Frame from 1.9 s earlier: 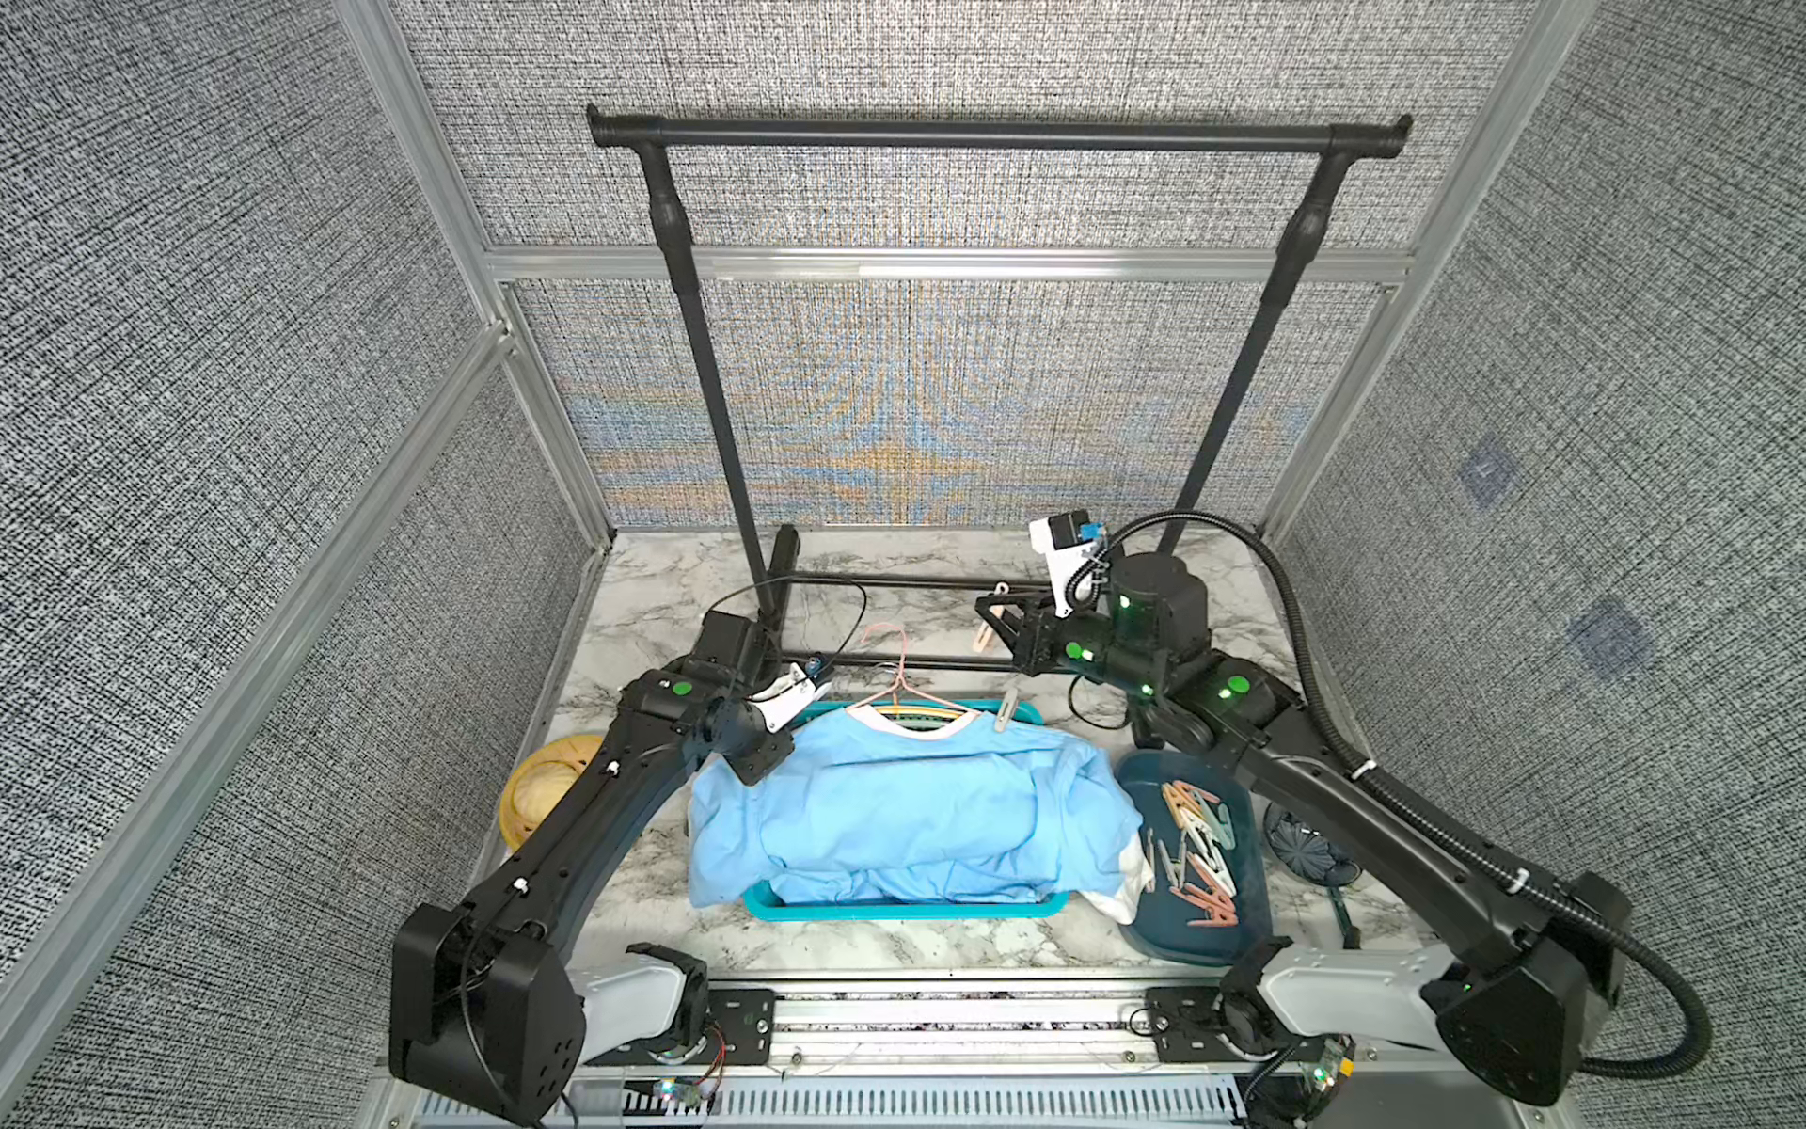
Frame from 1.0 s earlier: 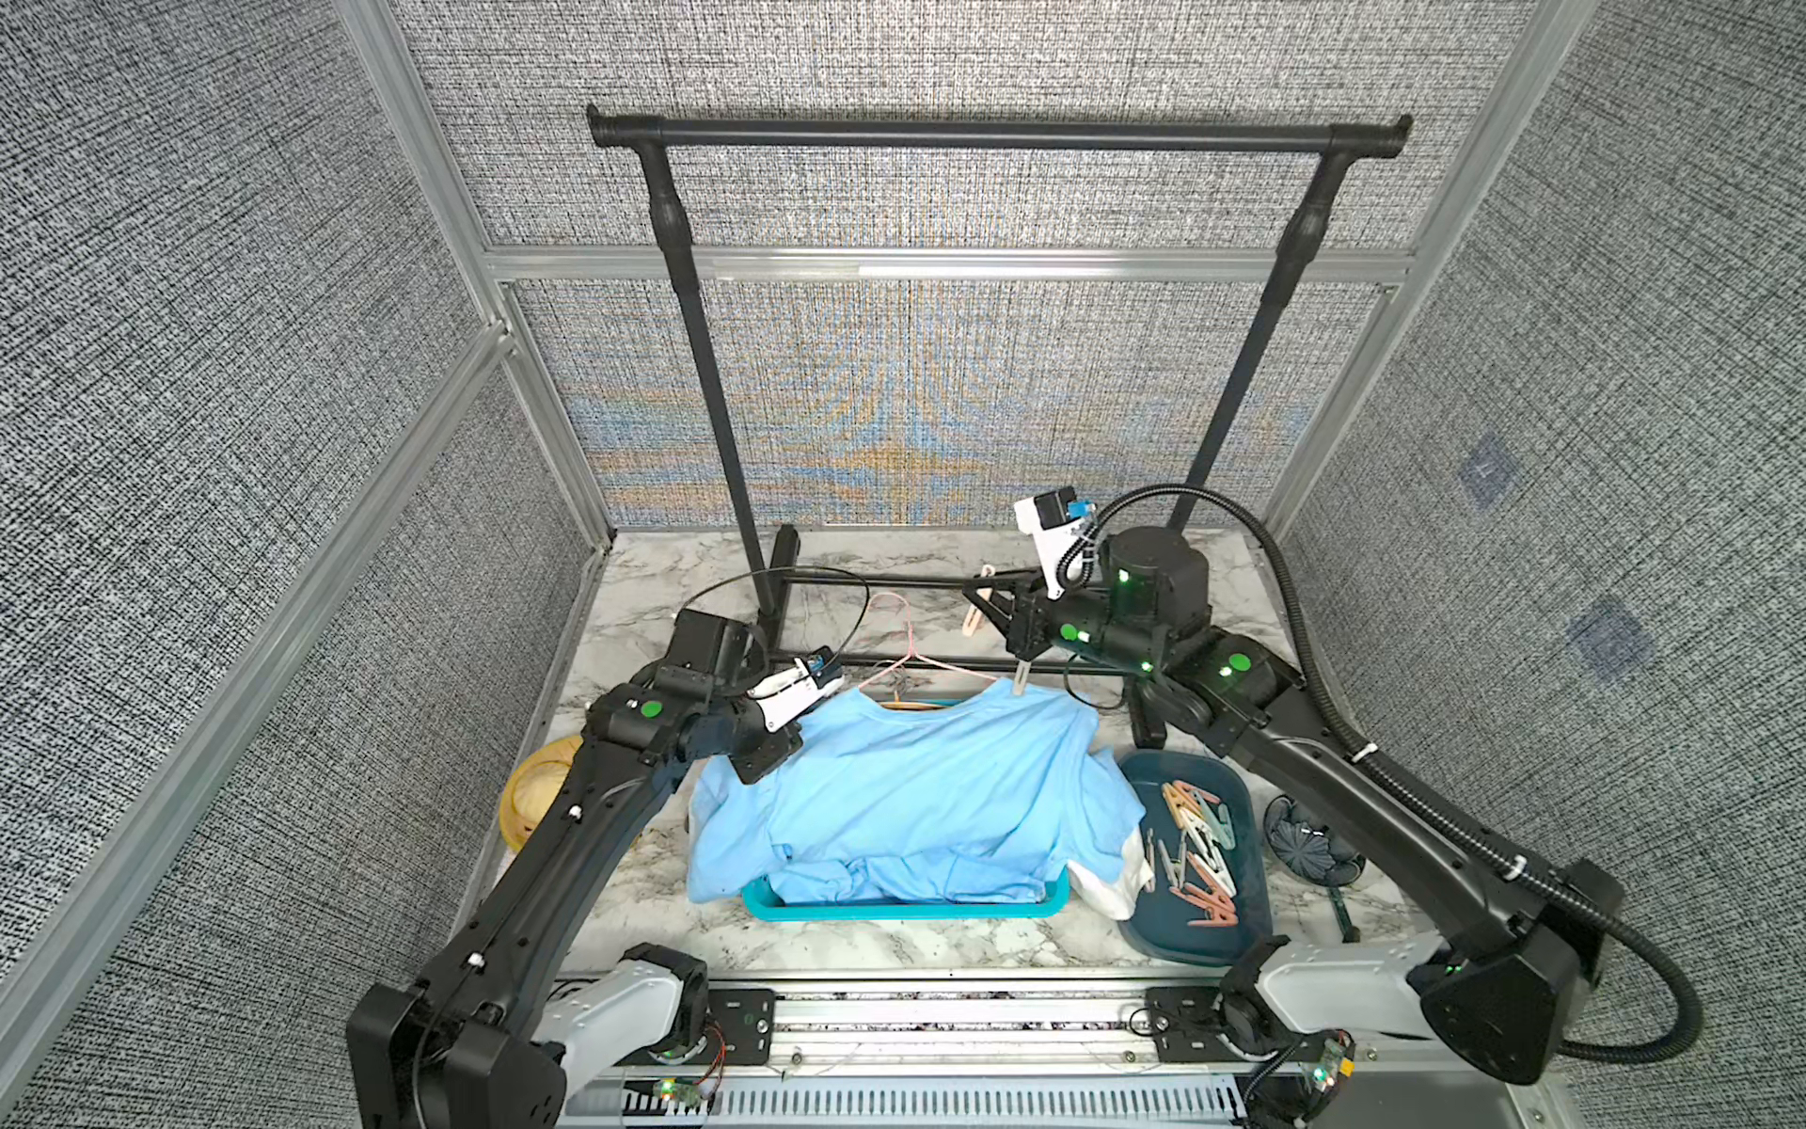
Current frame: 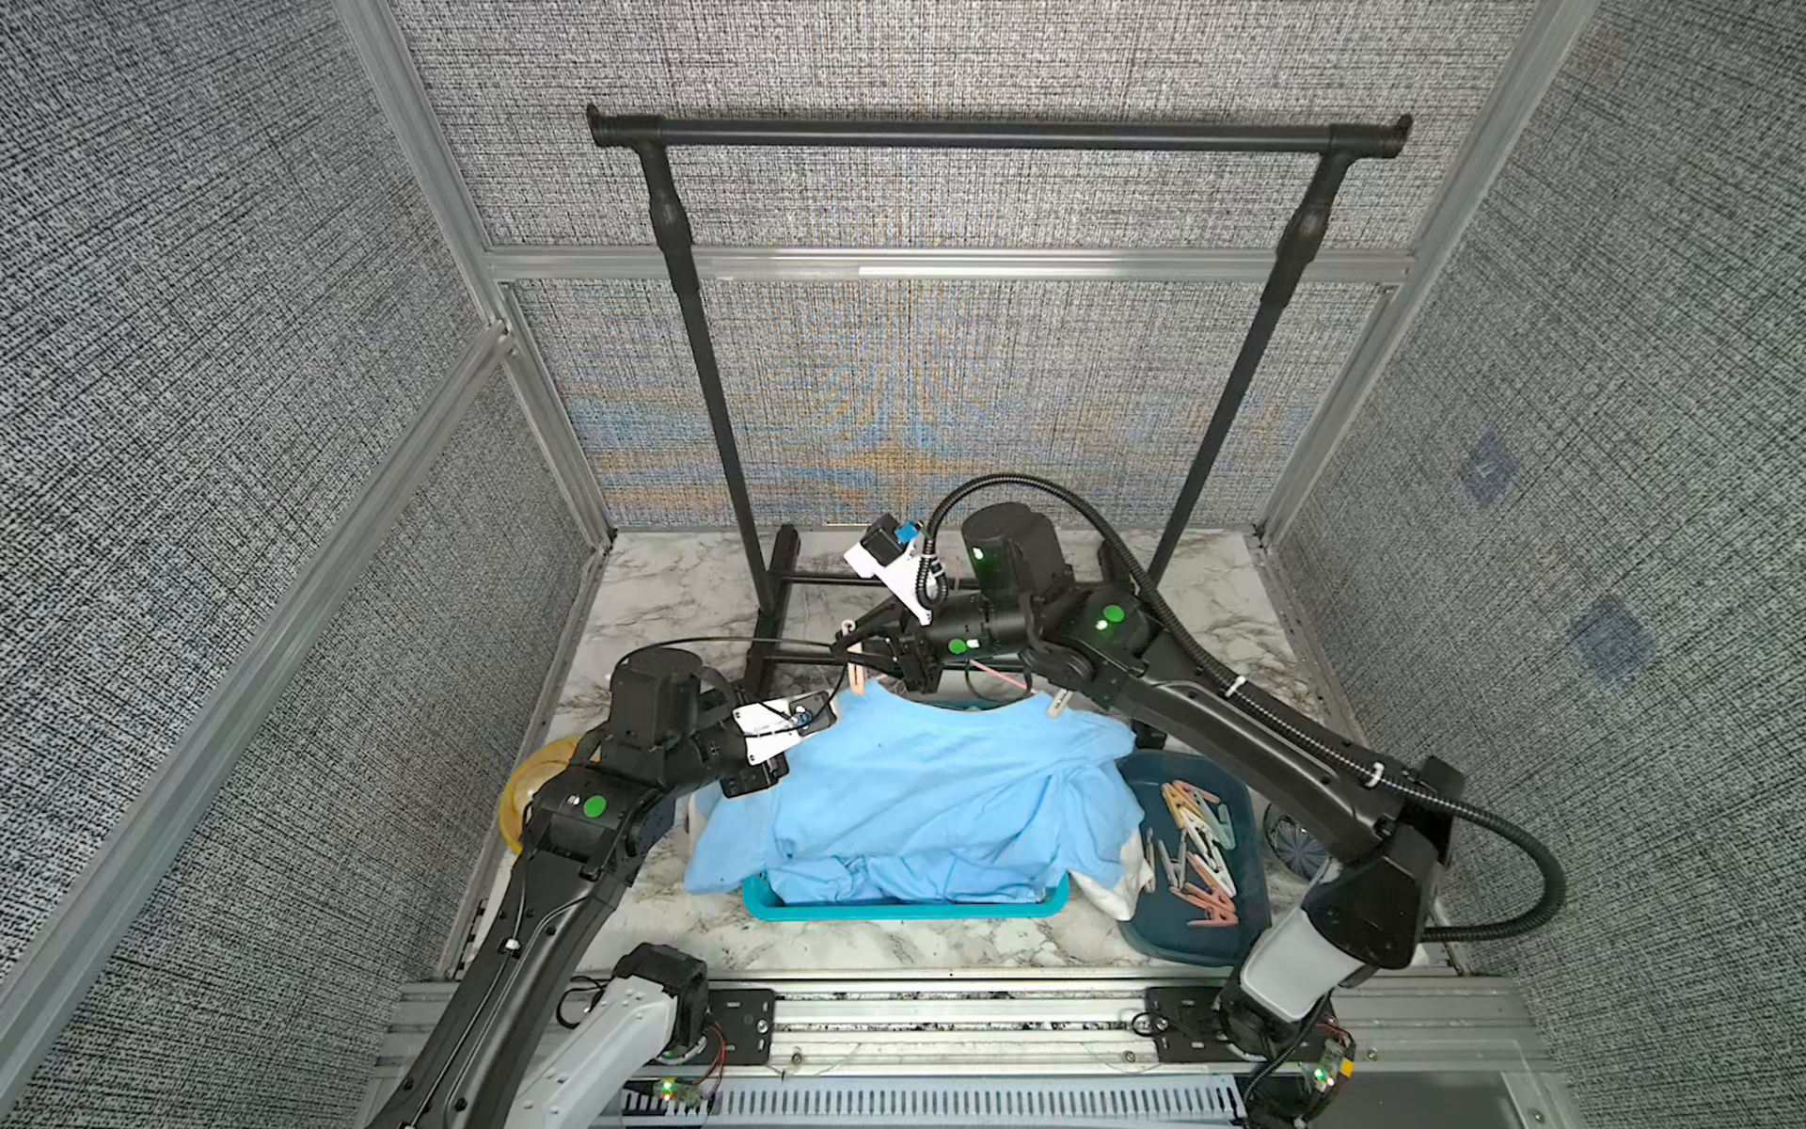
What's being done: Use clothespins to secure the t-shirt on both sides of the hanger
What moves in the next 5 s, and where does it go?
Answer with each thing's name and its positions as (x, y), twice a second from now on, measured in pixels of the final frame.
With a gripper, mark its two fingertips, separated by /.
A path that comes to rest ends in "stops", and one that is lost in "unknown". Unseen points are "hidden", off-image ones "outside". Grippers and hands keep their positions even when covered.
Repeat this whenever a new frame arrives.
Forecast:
pink clothespin: (855, 666) (846, 680) (839, 693) (831, 693) (825, 687) (828, 697) (829, 707) (824, 714) (818, 697) stops
robot's right gripper: (835, 646)/(838, 640) (816, 662)/(818, 656) (815, 689)/(816, 682) (810, 680)/(815, 635) (823, 676)/(833, 612) (814, 712)/(818, 648) (808, 699)/(808, 688) (805, 708)/(806, 689) (814, 634)/(838, 569) (1078, 610)/(1142, 558) (1102, 714)/(1137, 683)

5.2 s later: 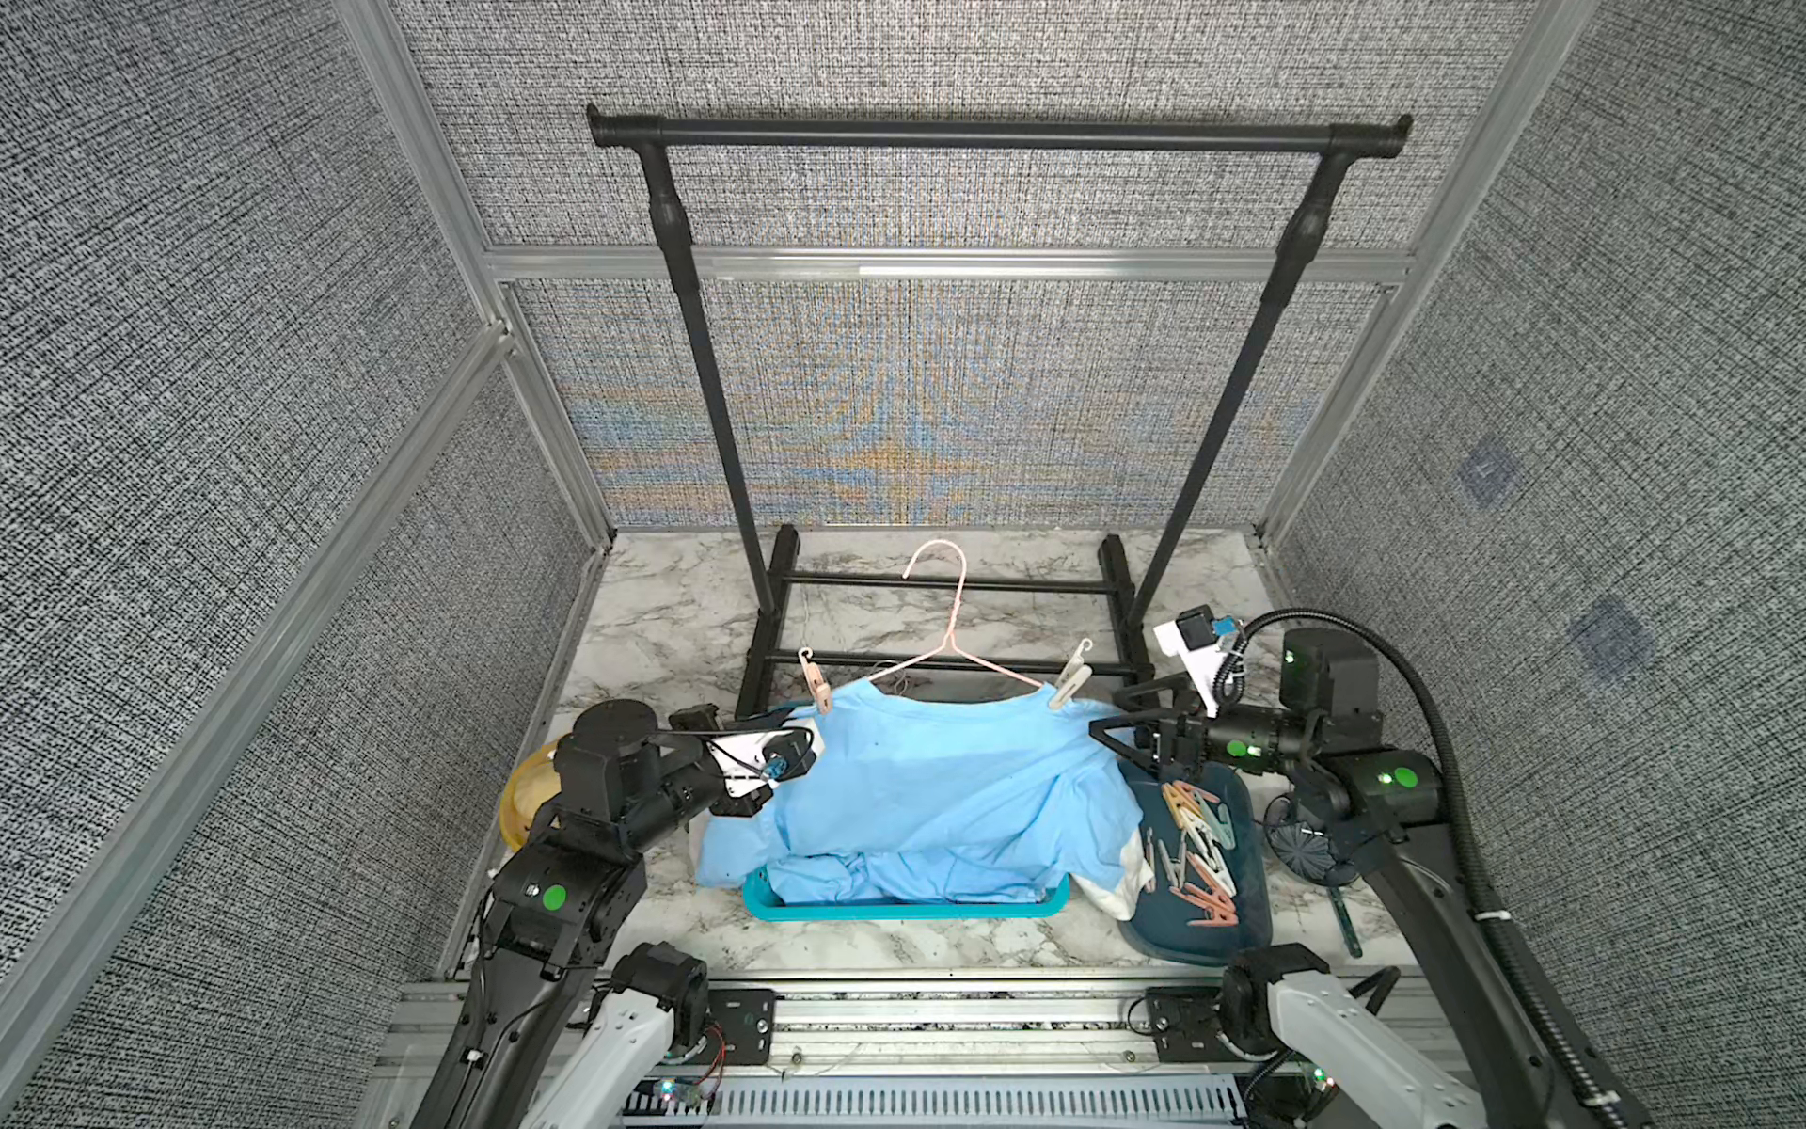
light blue t-shirt: (926, 799) (926, 799) (926, 797) (923, 789) (926, 779) (930, 772) (933, 766) (942, 731) (947, 689) (965, 631) (984, 579)
pink wire hanger: (948, 660) (946, 658) (943, 651) (933, 640) (919, 629) (912, 619) (904, 609) (911, 549) (918, 451) (931, 342) (958, 266)
pink clothespin: (816, 680) (811, 680) (808, 673) (791, 663) (763, 649) (743, 648) (724, 647) (714, 573) (699, 468) (709, 375) (748, 312)
off-white clothespin: (1072, 675) (1070, 675) (1072, 670) (1072, 667) (1081, 662) (1089, 649) (1096, 635) (1124, 580) (1161, 499) (1182, 395) (1202, 316)
robot's left gripper: (789, 709)/(790, 713) (785, 712)/(786, 716) (782, 699)/(784, 703) (772, 691)/(774, 695) (747, 674)/(750, 677) (727, 684)/(730, 688) (718, 677)/(721, 681) (715, 601)/(719, 605) (699, 498)/(704, 502) (709, 376)/(714, 381) (727, 296)/(733, 301)
robot's right gripper: (1090, 729)/(1111, 695) (1084, 718)/(1103, 689) (1071, 735)/(1084, 711) (1078, 718)/(1079, 713) (1082, 714)/(1082, 712) (1084, 716)/(1085, 714) (1093, 695)/(1093, 693) (1111, 646)/(1111, 644) (1148, 581)/(1148, 578) (1159, 425)/(1160, 422) (1226, 300)/(1228, 297)

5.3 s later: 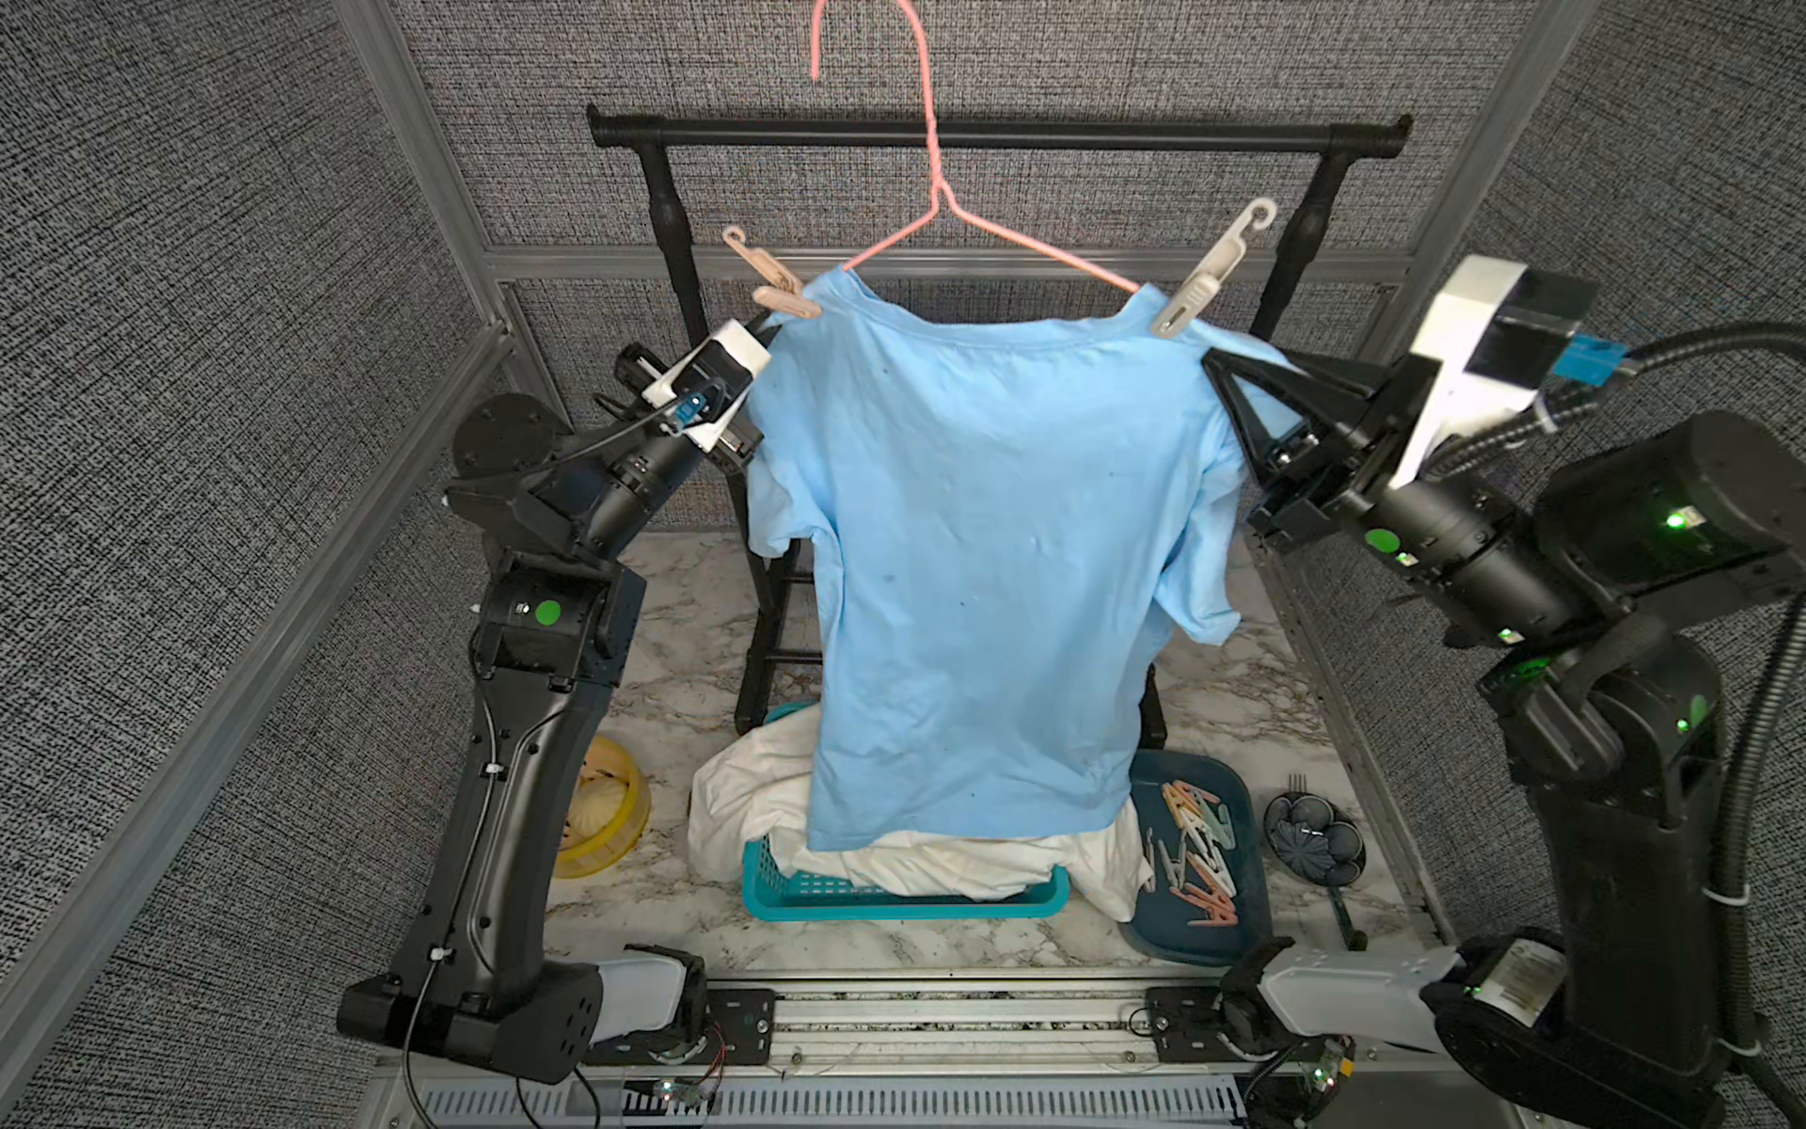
light blue t-shirt: (996, 548) (994, 617) (1040, 581) (1099, 525) (1159, 496) (1222, 508) (1209, 517) (1217, 497) (1213, 487) (1200, 508) (1204, 508)
pink wire hanger: (974, 220) (971, 369) (1058, 320) (1168, 229) (1233, 190) (1233, 226) (1254, 234) (1286, 216) (1266, 222) (1245, 249) (1254, 255)
pink clothespin: (770, 274) (818, 416) (901, 340) (998, 217) (1068, 163) (1101, 212) (1157, 224) (1196, 208) (1178, 219) (1161, 246) (1174, 252)
off-white clothespin: (1213, 268) (1151, 390) (1244, 366) (1371, 312) (1430, 290) (1386, 316) (1369, 313) (1386, 285) (1362, 281) (1340, 308) (1339, 316)
robot's left gripper: (772, 318)/(777, 322) (821, 464)/(824, 468) (825, 460)/(861, 510) (780, 504)/(828, 558) (768, 549)/(818, 603) (780, 579)/(826, 630) (783, 609)/(825, 653) (771, 614)/(815, 654) stops
robot's right gripper: (1197, 348)/(1199, 346) (1145, 457)/(1147, 455) (1149, 514)/(1150, 513) (1232, 466)/(1234, 465) (1455, 302)/(1458, 301) (1359, 390)/(1362, 389) (1339, 381)/(1341, 380) (1380, 337)/(1383, 337) (1339, 339)/(1341, 339) (1317, 366)/(1319, 366) (1318, 382)/(1320, 382)

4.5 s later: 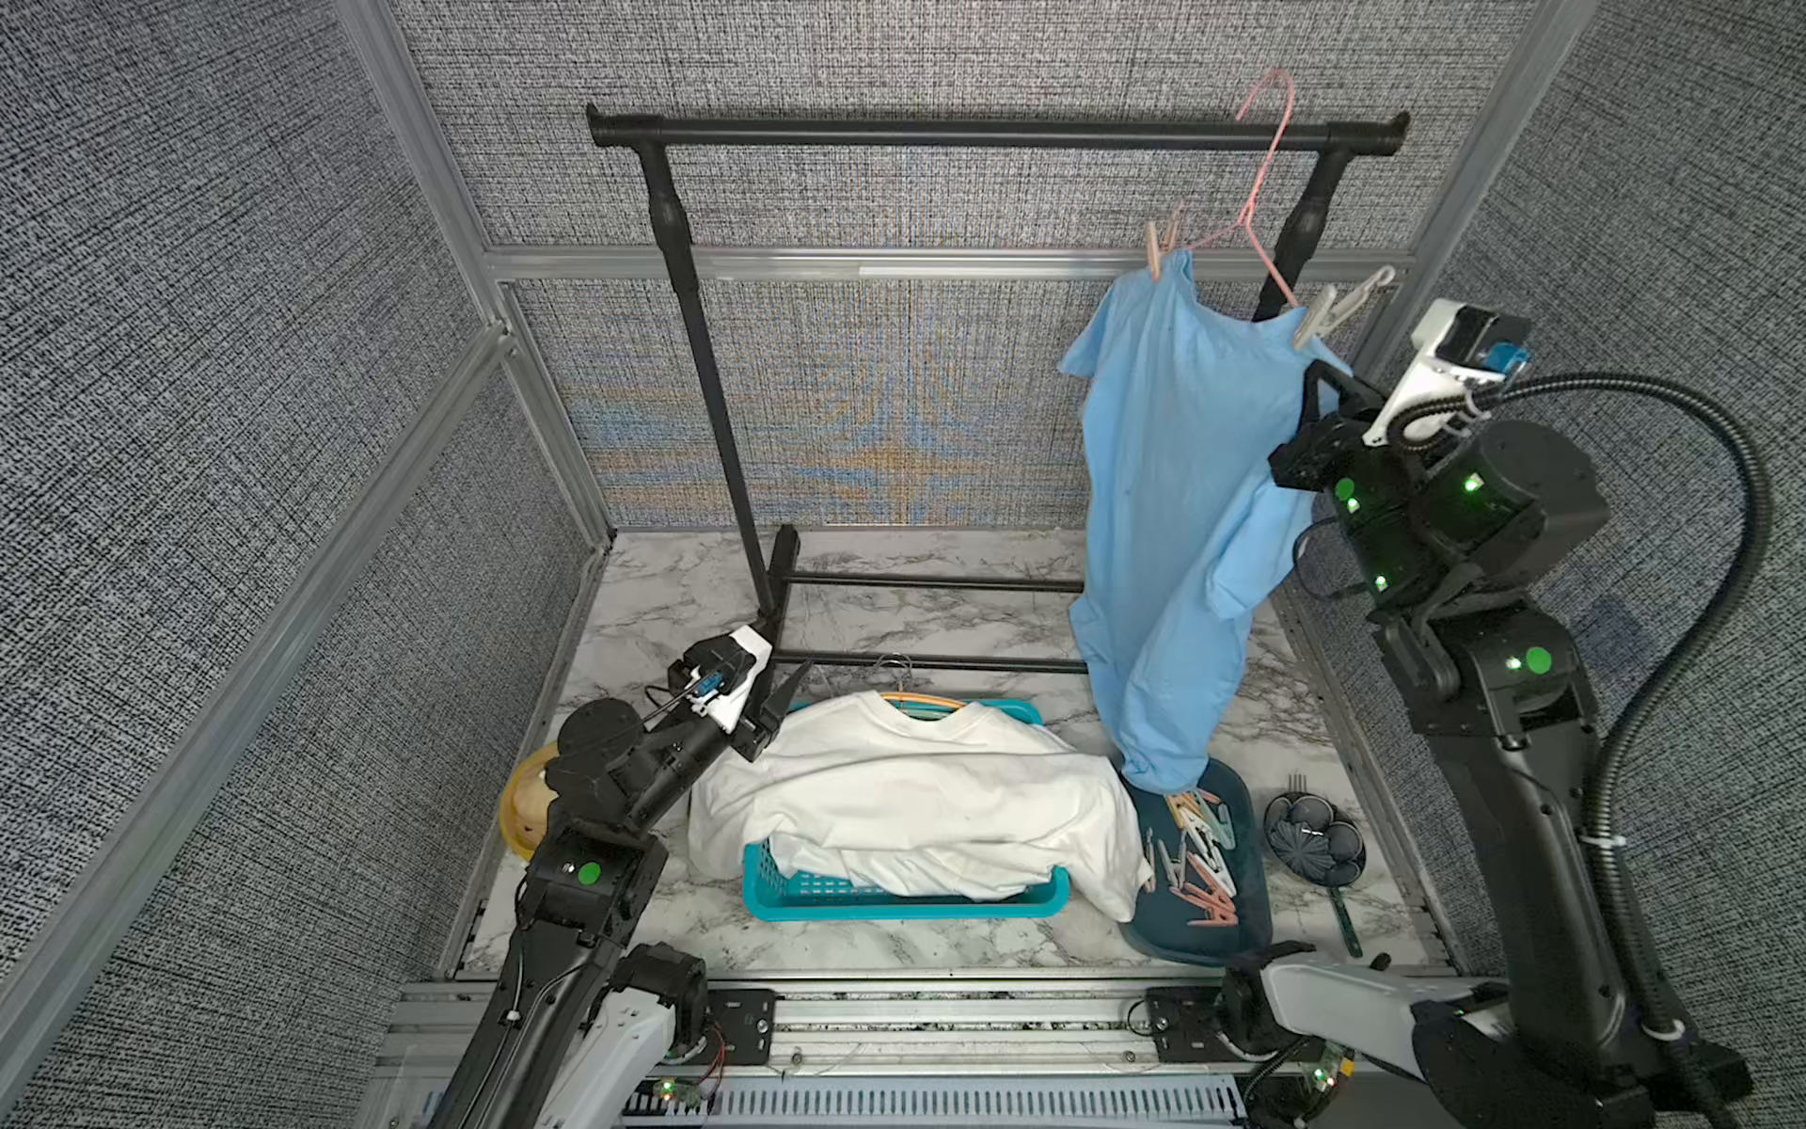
light blue t-shirt: (1199, 508) (1204, 508) (1206, 508) (1194, 505) (1183, 503) (1176, 508) (1162, 519) (1158, 513) (1152, 505) stops
pink wire hanger: (1245, 248) (1254, 254) (1258, 260) (1236, 261) (1214, 262) (1205, 262) stops
off-white clothespin: (1340, 308) (1339, 315) (1335, 323) (1318, 331) (1300, 339) (1276, 346) (1247, 350) (1237, 352) (1226, 353) stops
robot's left gripper: (764, 622)/(808, 659) (761, 624)/(805, 659) (760, 624)/(805, 659) (759, 627)/(804, 662) (759, 634)/(804, 670) (755, 654)/(802, 690) (757, 667)/(804, 702) (758, 674)/(804, 709) (759, 677)/(804, 711) (760, 675)/(805, 712) (730, 666)/(801, 700)
robot's right gripper: (1318, 364)/(1320, 364) (1315, 382)/(1317, 382) (1310, 373)/(1311, 373) (1291, 348)/(1294, 348) (1253, 402)/(1304, 403) (1230, 574)/(1314, 581) (1147, 682)/(1209, 706) (1142, 612)/(1142, 612) (1124, 565)/(1124, 565) (1198, 611)/(1225, 622) (1180, 734)/(1211, 756)

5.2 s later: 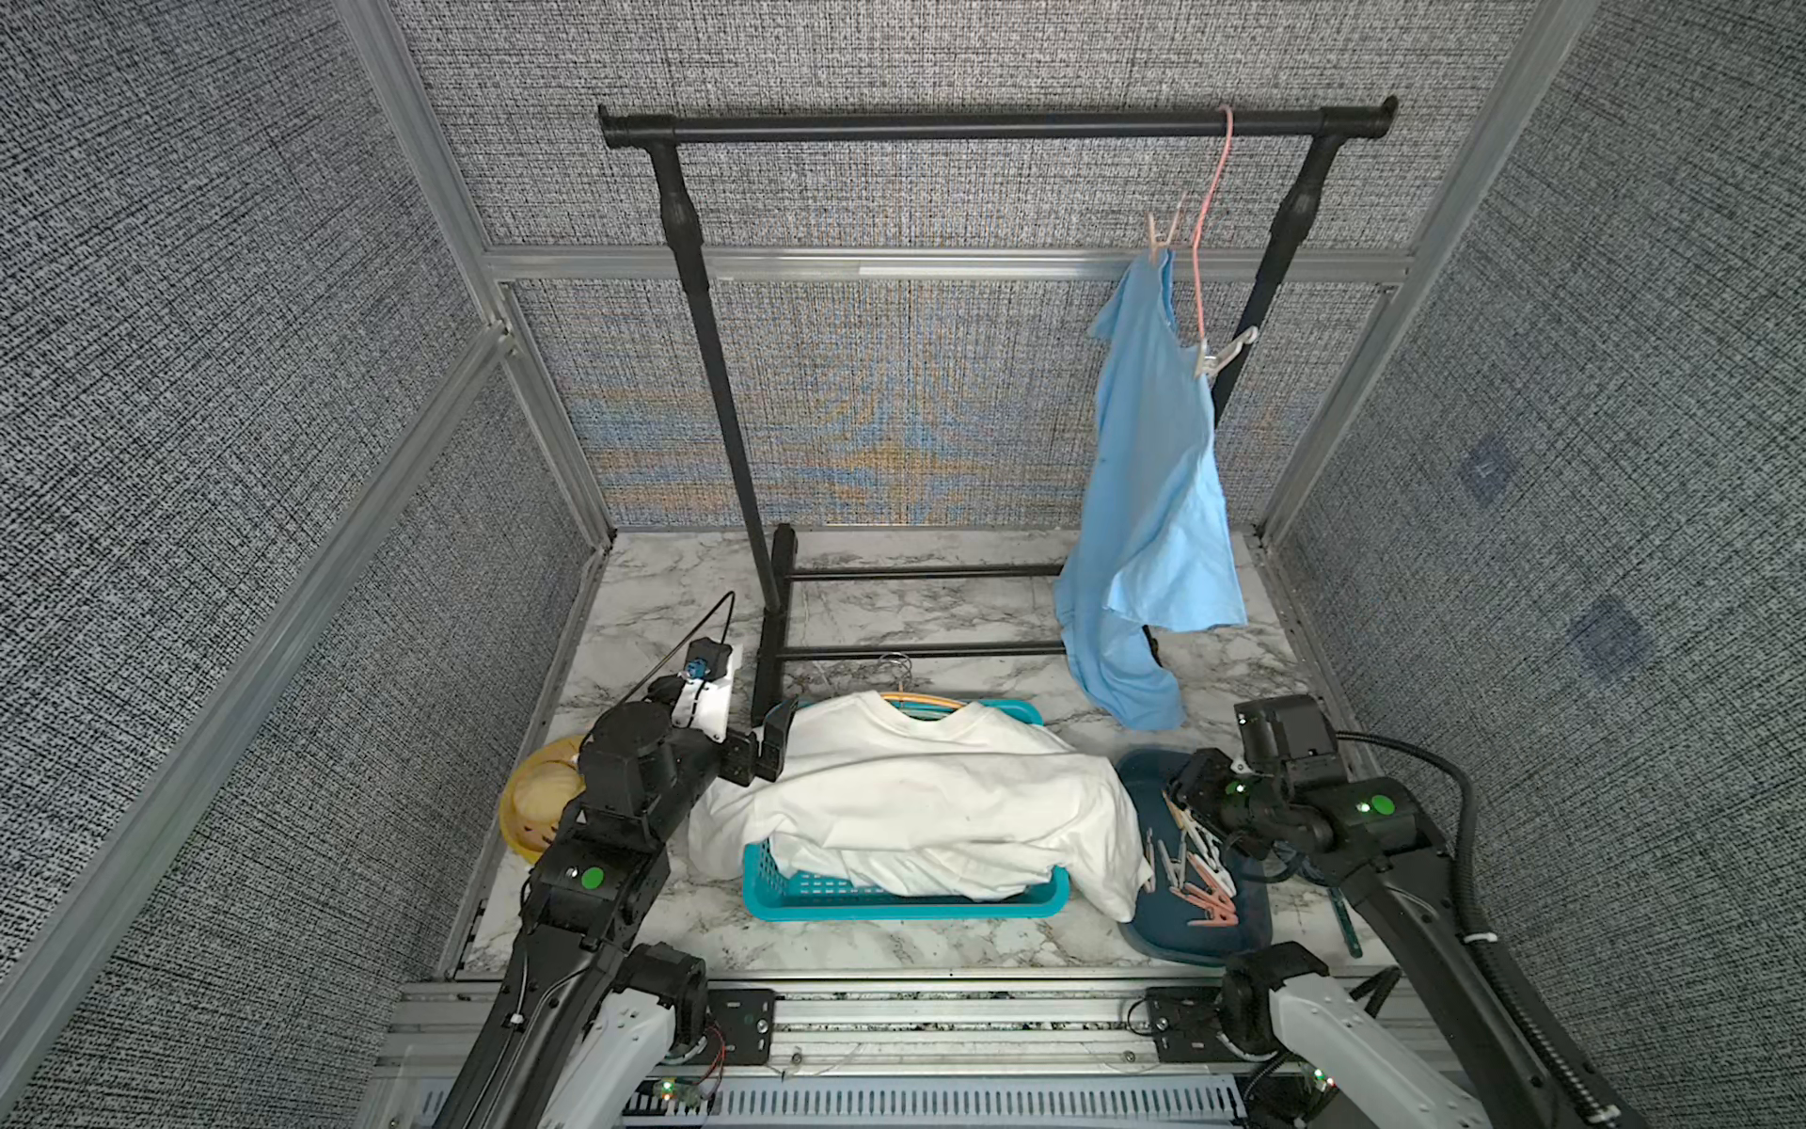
pink clothespin: (1185, 807) hidden hidden hidden hidden (1179, 799) (1151, 765) (1050, 742) (1019, 708) (988, 675) (978, 670)
robot's left gripper: (717, 671)/(794, 699) (708, 683)/(786, 701) (712, 688)/(786, 704) (714, 689)/(787, 705) (715, 689)/(786, 705) (692, 676)/(766, 690) (787, 676)/(830, 703) (886, 714)/(917, 754) (945, 714)/(977, 768) (954, 683)/(988, 728) (963, 683)/(980, 703)
robot's right gripper: (1165, 785)/(1199, 808) (1156, 822)/(1192, 844) (1142, 823)/(1163, 835) (1140, 840)/(1159, 850) (1154, 846)/(1160, 850) (1205, 779)/(1206, 779) (1165, 747)/(1166, 747) (1058, 719)/(1059, 719) (1008, 662)/(1008, 662) (1000, 651)/(1001, 651) (988, 654)/(989, 654)

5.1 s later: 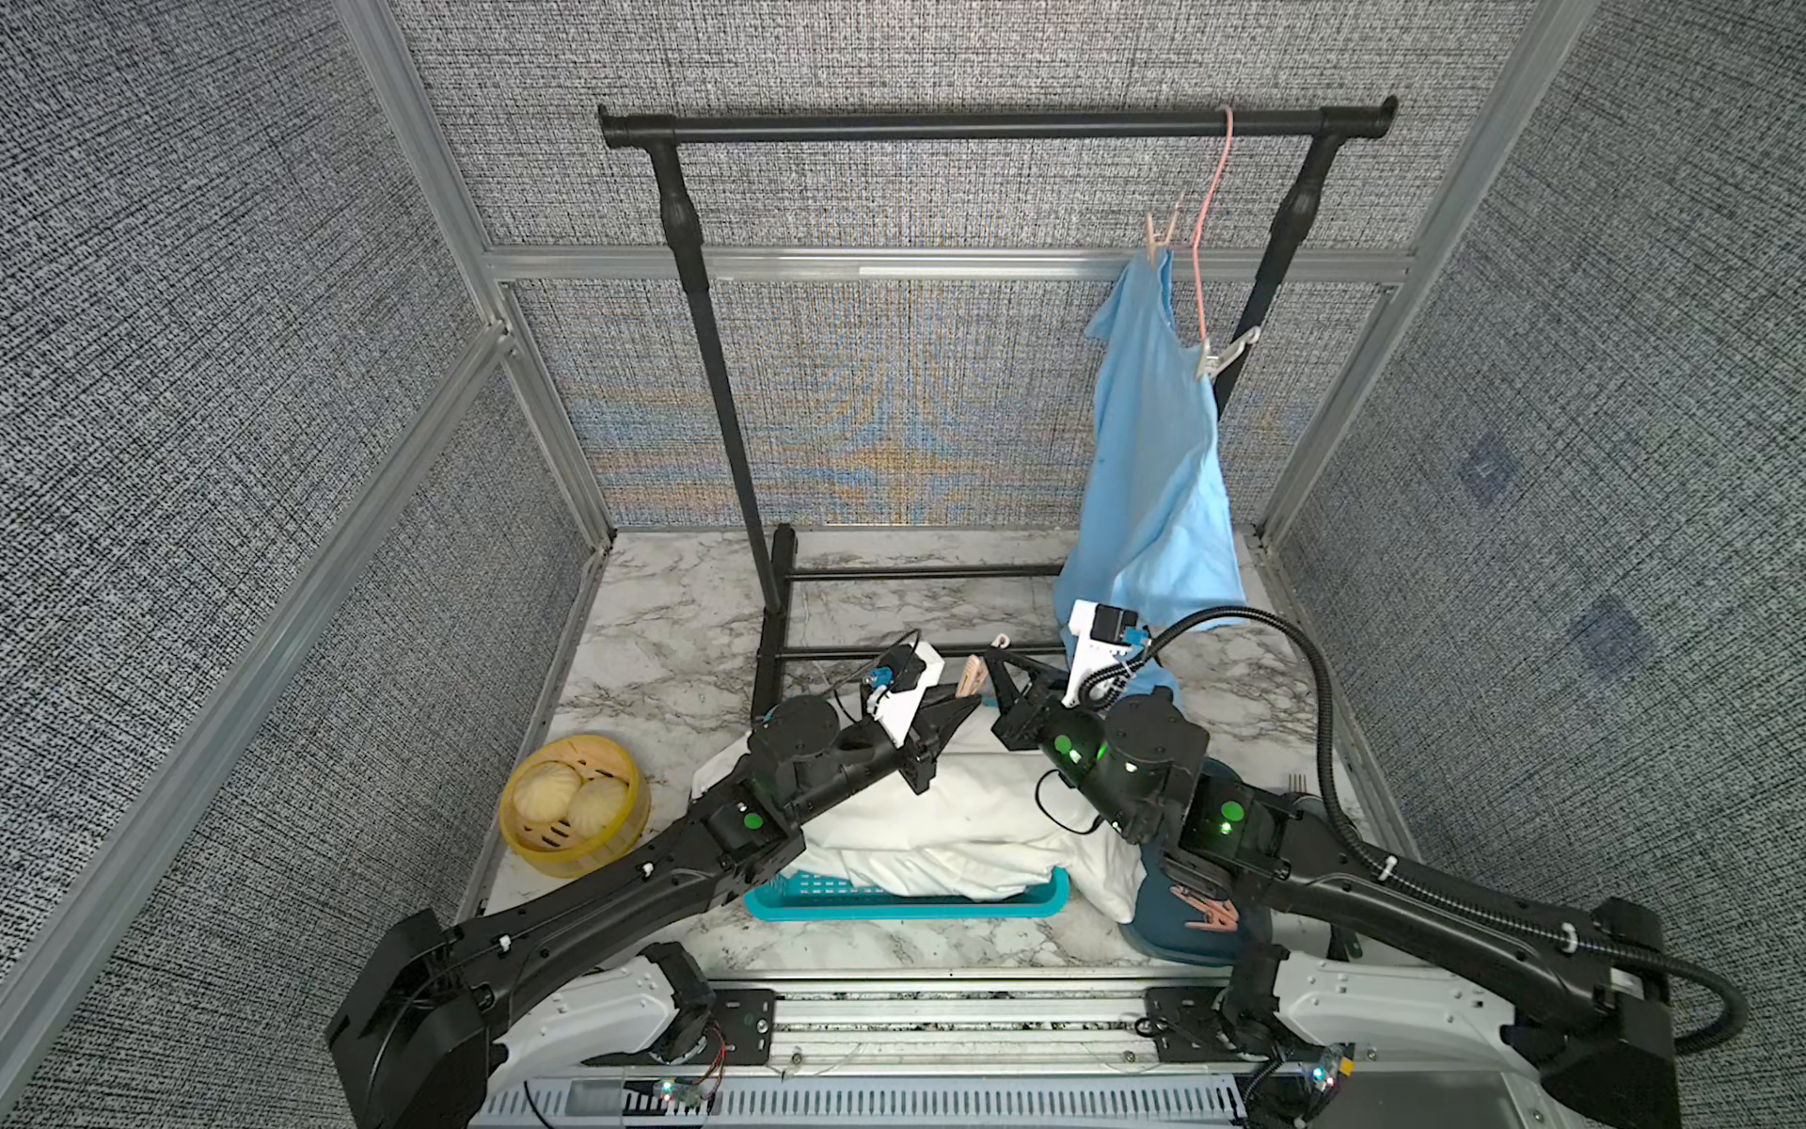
robot's left gripper: (968, 686)/(977, 696) (926, 691)/(934, 702) (924, 694)/(932, 705) (929, 693)/(937, 704) (927, 688)/(935, 699) (861, 673)/(917, 734) (873, 644)/(937, 677) (892, 649)/(931, 664) (902, 670)/(925, 680) (903, 671)/(918, 678) (907, 666)/(914, 669)
robot's right gripper: (989, 652)/(989, 652) (1009, 684)/(1064, 666) (952, 691)/(1008, 647) (915, 669)/(956, 645) (922, 663)/(941, 652) (1002, 655)/(1007, 653) (1083, 683)/(1089, 682) (1077, 699)/(1083, 698) (1071, 702)/(1077, 702) stops

